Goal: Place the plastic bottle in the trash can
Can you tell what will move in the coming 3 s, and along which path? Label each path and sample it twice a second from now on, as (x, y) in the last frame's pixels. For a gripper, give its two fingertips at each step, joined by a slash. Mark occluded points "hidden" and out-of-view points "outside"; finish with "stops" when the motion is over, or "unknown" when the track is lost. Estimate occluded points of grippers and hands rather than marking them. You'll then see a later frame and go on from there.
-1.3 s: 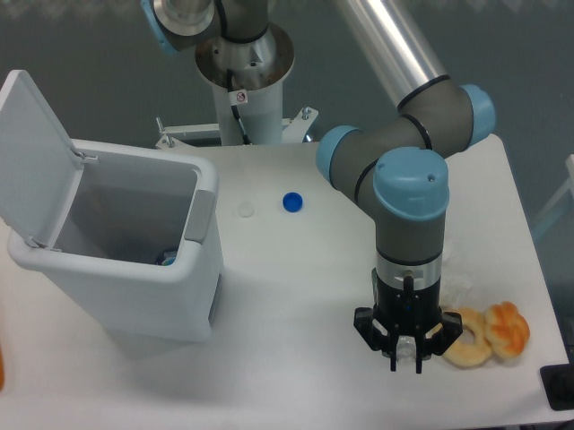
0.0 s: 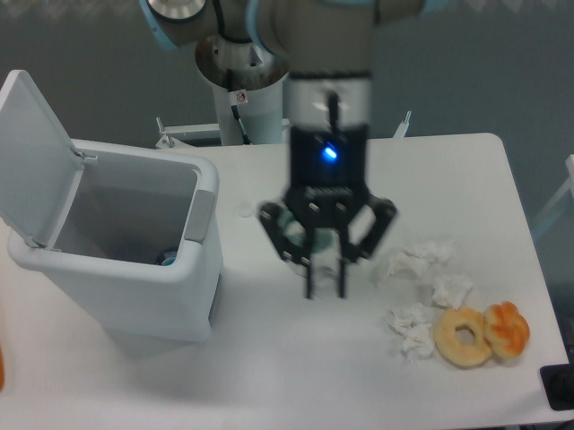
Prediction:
clear plastic bottle: (317, 237) (214, 215) (142, 207) (125, 224) (116, 231) stops
gripper: (333, 295)/(327, 295) (186, 236)/(178, 235) (148, 257)/(126, 254) (162, 248)/(76, 235) (246, 259)/(162, 252) (399, 296)/(331, 288) (433, 271)/(379, 248)

